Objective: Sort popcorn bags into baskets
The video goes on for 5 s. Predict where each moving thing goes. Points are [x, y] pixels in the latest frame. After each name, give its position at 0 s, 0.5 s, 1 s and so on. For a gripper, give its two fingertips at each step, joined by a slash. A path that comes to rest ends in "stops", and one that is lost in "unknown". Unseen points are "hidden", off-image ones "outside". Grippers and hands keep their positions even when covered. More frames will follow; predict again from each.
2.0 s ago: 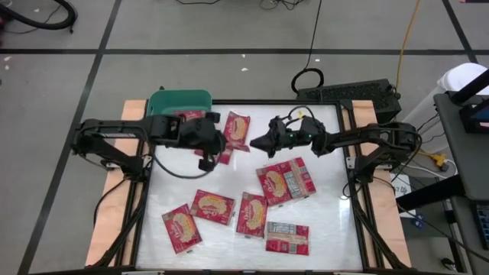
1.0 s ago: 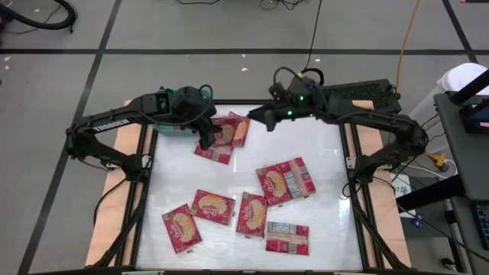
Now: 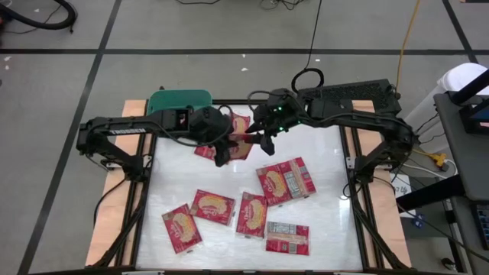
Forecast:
red popcorn bag: [238, 146] [239, 136] [235, 117] [224, 99] [221, 94] [213, 94] [197, 101] [189, 112] [190, 117] stops
robot's left gripper: [237, 143]/[238, 145] [232, 138]/[233, 141] [208, 108]/[215, 120] [196, 93]/[201, 103] [206, 93]/[208, 99] [201, 93]/[201, 95] [181, 101]/[181, 102] [181, 108]/[181, 109] [183, 114]/[184, 116] [177, 109]/[180, 112] [177, 112]/[184, 118]
robot's right gripper: [245, 142]/[245, 134] [244, 136]/[244, 135] [245, 110]/[245, 109] [237, 92]/[237, 92] [236, 92]/[236, 91] [239, 94]/[239, 92] [245, 102]/[247, 99] [245, 102]/[247, 99] [242, 107]/[244, 105] [240, 113]/[242, 110] [244, 122]/[246, 119]

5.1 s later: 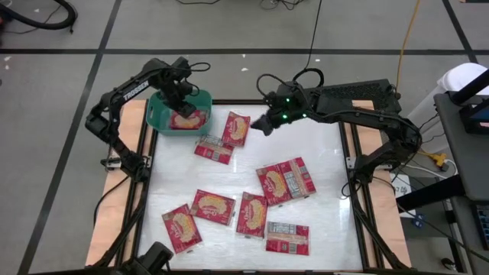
red popcorn bag: [274, 185] [274, 185] [274, 185] [274, 185] [274, 185] [274, 185] [274, 184] [273, 183] [273, 173] [277, 166] [278, 166]
robot's left gripper: [180, 113]/[187, 118] [196, 109]/[200, 114] [206, 113]/[210, 120] [211, 113]/[215, 120] [216, 122]/[219, 129] [219, 131]/[222, 137] [221, 127]/[224, 133] [225, 127]/[228, 133] [232, 127]/[235, 134] [252, 144]/[255, 153] [267, 158]/[270, 166]
robot's right gripper: [251, 127]/[253, 125] [281, 151]/[286, 147] [281, 166]/[289, 162] [264, 163]/[272, 160] [260, 166]/[265, 160] [260, 171]/[259, 162] [261, 175]/[259, 168] [261, 170]/[261, 170] [265, 157]/[265, 157] [272, 151]/[272, 151] [273, 150]/[273, 150]

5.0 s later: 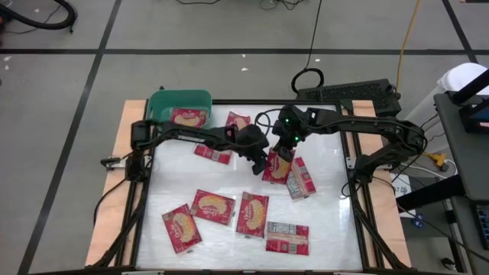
red popcorn bag: [278, 166] [277, 162] [263, 157] [249, 151] [240, 148] [240, 148] [239, 148] [240, 135] [231, 113] [224, 99] [223, 101]
robot's left gripper: [267, 158]/[270, 166] [268, 158]/[268, 159] [249, 143]/[249, 145] [234, 144]/[233, 145] [231, 145]/[231, 146] [231, 145]/[231, 146] [231, 145]/[231, 147] [216, 125]/[218, 132] [197, 88]/[201, 98] [198, 85]/[201, 94] [210, 97]/[210, 103]
robot's right gripper: [273, 150]/[273, 150] [273, 150]/[273, 150] [273, 136]/[276, 134] [254, 133]/[257, 128] [251, 137]/[254, 130] [242, 147]/[245, 139] [242, 147]/[243, 145] [246, 135]/[246, 134] [239, 102]/[239, 102] [234, 99]/[234, 99] [232, 104]/[232, 103]

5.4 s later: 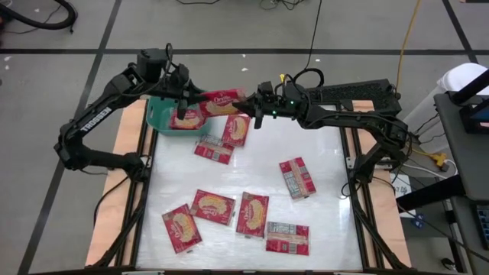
red popcorn bag: [222, 102] [205, 105] [188, 109] [187, 112] [189, 115] stops
robot's left gripper: [209, 96]/[209, 98] [193, 90]/[194, 91] [176, 101]/[177, 101] [174, 108]/[176, 110] [173, 107]/[180, 110] [186, 115]/[190, 119] [191, 132]/[194, 138] [210, 141]/[213, 147] [222, 147]/[225, 154] [222, 147]/[225, 154] [221, 138]/[224, 145]
robot's right gripper: [233, 103]/[233, 101] [246, 106]/[248, 104] [251, 105]/[252, 103] [251, 105]/[252, 103] [250, 108]/[251, 106] [256, 134]/[258, 132] [258, 149]/[261, 147] [288, 168]/[291, 164] [296, 178]/[303, 170] [303, 185]/[315, 179] [302, 192]/[314, 189]

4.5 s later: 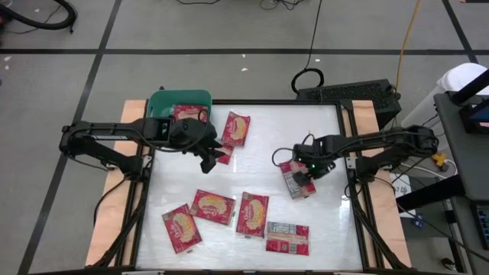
red popcorn bag: [297, 178] [297, 178] [295, 180] [273, 174] [265, 168] [263, 169] [263, 170] [263, 170] [264, 168] [261, 166] [256, 133]
robot's left gripper: [222, 147]/[225, 154] [221, 138]/[224, 145] [221, 138]/[224, 145] [228, 136]/[231, 144] [246, 151]/[247, 163] [250, 146]/[251, 156] [246, 155]/[248, 165] [252, 174]/[252, 179] [252, 174]/[252, 178] [249, 169]/[249, 173] [229, 122]/[231, 126]
robot's right gripper: [303, 185]/[315, 179] [302, 192]/[314, 189] [304, 194]/[309, 193] [284, 187]/[284, 187] [274, 179]/[274, 179] [273, 176]/[273, 176] [275, 173]/[275, 173] [276, 178]/[278, 179] [270, 175]/[274, 178] [265, 172]/[265, 172] [261, 143]/[261, 143]

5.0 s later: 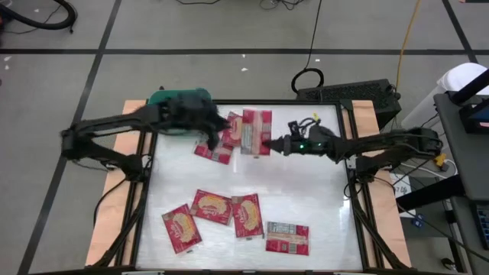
red popcorn bag: [256, 133] [254, 133] [252, 133] [249, 133] [245, 135] [238, 121] [229, 96] [221, 72] [220, 61] [226, 60] [231, 60]
robot's left gripper: [229, 122]/[231, 126] [209, 103]/[211, 104] [218, 113]/[221, 111] [222, 122]/[225, 117] [241, 133]/[244, 130] [244, 127]/[245, 127] [229, 105]/[229, 105] [217, 69]/[217, 69] [216, 55]/[216, 55] [220, 55]/[220, 55] [230, 58]/[231, 58]
robot's right gripper: [261, 143]/[261, 143] [261, 131]/[261, 131] [261, 117]/[261, 117] [258, 125]/[258, 125] [253, 129]/[253, 128] [254, 123]/[254, 122] [254, 121]/[255, 115] [256, 100]/[258, 99] [244, 86]/[243, 89] [235, 77]/[235, 79] [238, 72]/[239, 72]

